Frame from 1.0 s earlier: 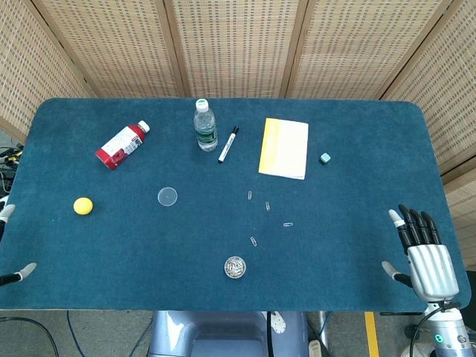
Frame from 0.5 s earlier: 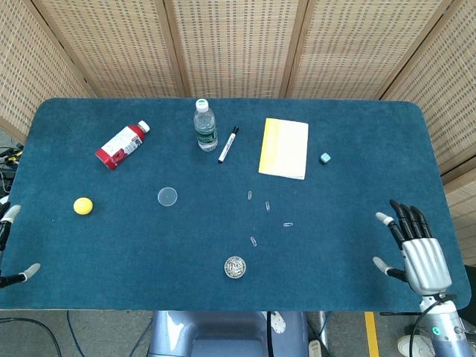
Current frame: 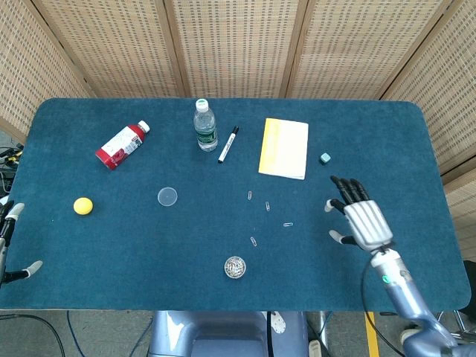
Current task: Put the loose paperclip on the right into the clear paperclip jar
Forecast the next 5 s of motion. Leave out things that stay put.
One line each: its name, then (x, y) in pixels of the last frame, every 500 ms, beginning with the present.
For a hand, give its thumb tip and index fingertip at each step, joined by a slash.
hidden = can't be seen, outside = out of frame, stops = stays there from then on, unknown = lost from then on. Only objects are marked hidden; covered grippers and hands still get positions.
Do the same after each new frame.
right robot hand: (331, 232)/(326, 210) (302, 225)/(300, 214) (293, 228)/(291, 220) (288, 229)/(286, 222) (288, 228)/(286, 223) (288, 228)/(286, 223) (287, 226)/(286, 221) (271, 234)/(268, 228) (239, 255)/(235, 250) (228, 263)/(221, 259) (229, 263)/(222, 260)

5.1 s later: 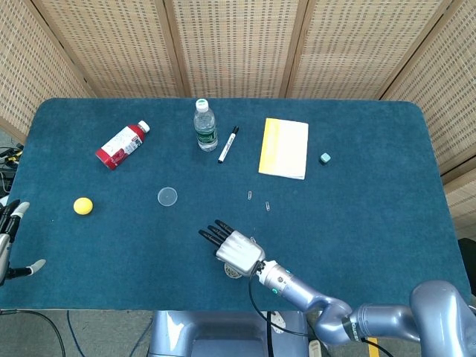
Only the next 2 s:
right robot hand: (229, 263)/(223, 260) (230, 266)/(224, 262) (237, 258)/(223, 247) (296, 235)/(276, 204) (360, 242)/(356, 194)

